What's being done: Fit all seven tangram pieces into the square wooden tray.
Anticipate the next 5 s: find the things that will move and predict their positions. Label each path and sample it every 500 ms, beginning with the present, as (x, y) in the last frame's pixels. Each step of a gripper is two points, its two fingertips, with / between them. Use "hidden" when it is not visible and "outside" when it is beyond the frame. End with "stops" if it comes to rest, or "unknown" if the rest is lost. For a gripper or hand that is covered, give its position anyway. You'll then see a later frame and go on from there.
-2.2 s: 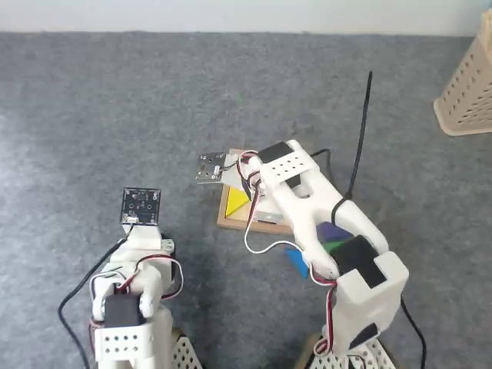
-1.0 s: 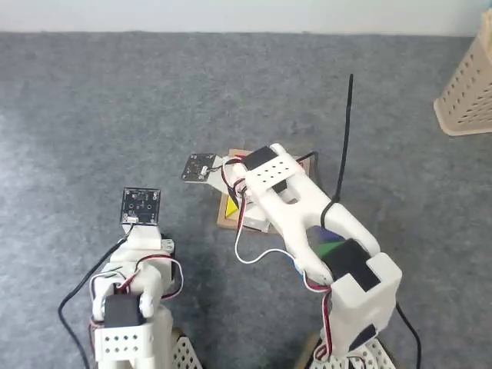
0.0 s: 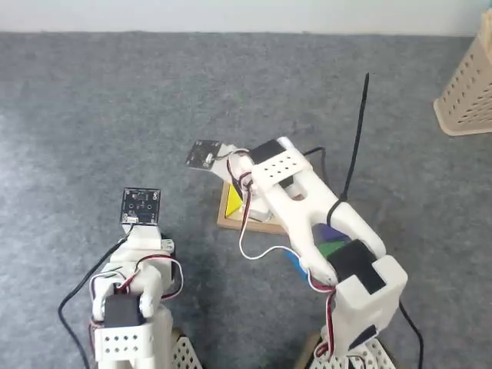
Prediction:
orange parallelogram: hidden hidden hidden (295, 194) (297, 194) (299, 194) (300, 191) (299, 185) hidden hidden (298, 182)
small brown triangle: hidden hidden hidden (278, 198) (279, 198) (281, 198) (281, 198) (281, 196) hidden hidden (284, 188)
right gripper: (273, 206)/(279, 194) (276, 200)/(283, 190) (279, 193)/(286, 185) (281, 187)/(290, 181) (286, 192)/(295, 187) (291, 198)/(300, 192) (295, 198)/(304, 193) (299, 189)/(308, 185) (289, 199)/(298, 194) (285, 201)/(294, 196) (291, 197)/(301, 192)

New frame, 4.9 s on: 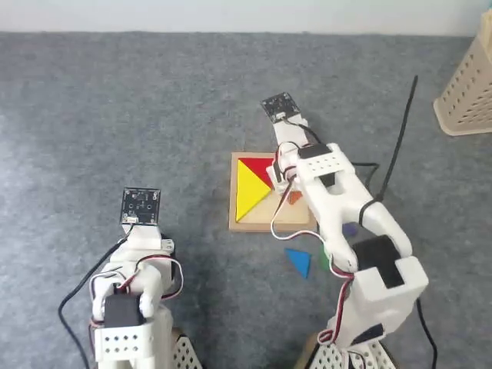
green square: (334, 256) (334, 256) (334, 256) (334, 256) (334, 256) (336, 257) (340, 259) hidden hidden (276, 203) (277, 203)
right gripper: (288, 191)/(298, 187) (302, 221)/(317, 212) (316, 251)/(337, 238) (320, 257)/(344, 246) (322, 258)/(346, 249) (323, 259)/(348, 252) (311, 248)/(334, 238) (283, 225)/(304, 211) (272, 216)/(293, 201) (266, 208)/(287, 193) (267, 207)/(289, 191)

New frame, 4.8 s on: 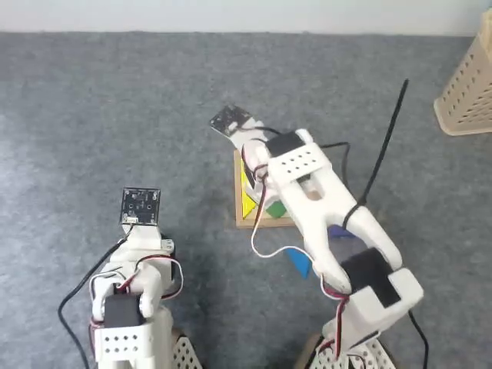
right gripper: (266, 204)/(288, 189) (268, 211)/(290, 194) (285, 225)/(306, 209) (303, 239)/(321, 223) (308, 252)/(326, 237) (295, 266)/(314, 249) (293, 267)/(311, 252) (295, 266)/(310, 253) (286, 233)/(298, 220) (272, 213)/(279, 197) (267, 212)/(273, 195)

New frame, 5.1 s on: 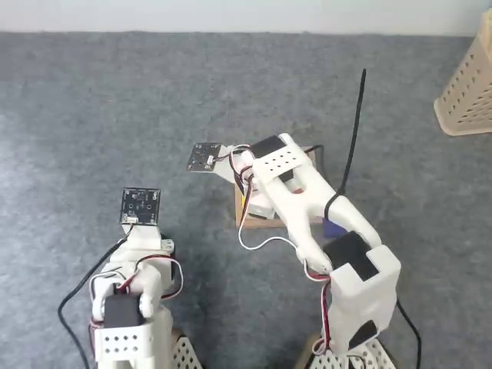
purple triangle: (337, 223) (337, 223) (337, 223) (337, 223) (337, 223) hidden (337, 223) (338, 223) (351, 219) (364, 216) (364, 217)
right gripper: (267, 212)/(272, 195) (262, 216)/(265, 198) (270, 207)/(275, 192) (280, 197)/(289, 187) (280, 195)/(288, 187) (281, 181)/(291, 174) (323, 209)/(333, 201) (333, 222)/(342, 214) (346, 218)/(355, 211) (356, 215)/(365, 210) (355, 216)/(364, 217)

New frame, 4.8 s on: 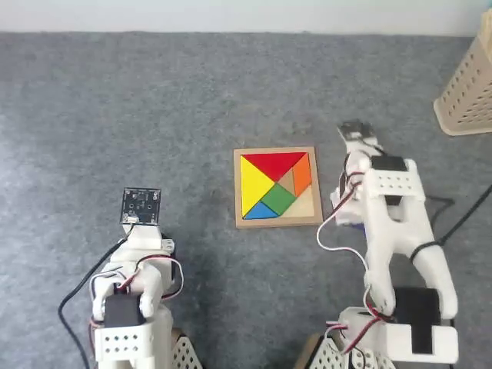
purple triangle: (364, 216) (365, 218) (359, 211) (356, 206) (357, 203) (358, 205) (358, 205) (357, 201) stops
right gripper: (351, 218)/(361, 214) (363, 213)/(369, 221) (352, 196)/(359, 203) (348, 187)/(355, 194) (353, 192)/(360, 200) (362, 192)/(367, 200) (357, 189)/(362, 198) (356, 188)/(361, 196) (357, 187)/(362, 196) (358, 186)/(364, 194) (358, 184)/(364, 192)

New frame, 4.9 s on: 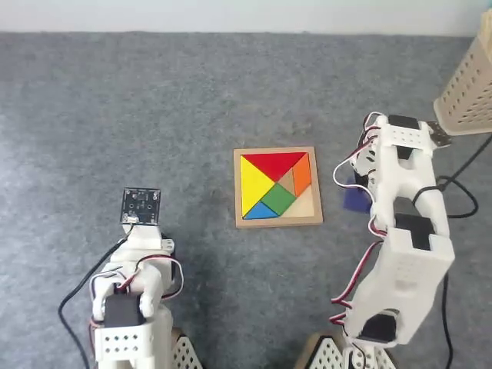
purple triangle: (357, 198) (357, 199) (357, 199) (357, 199) (356, 199) (355, 199) hidden (353, 211) (355, 206) (357, 202) (356, 201)
right gripper: (359, 185)/(364, 194) (354, 181)/(362, 184) (340, 182)/(350, 181) (331, 183)/(341, 180) (341, 179)/(351, 176) (341, 191)/(350, 187) (339, 215)/(348, 209) (340, 212)/(348, 214) (346, 198)/(353, 206) (355, 192)/(361, 200) (359, 192)/(365, 200)

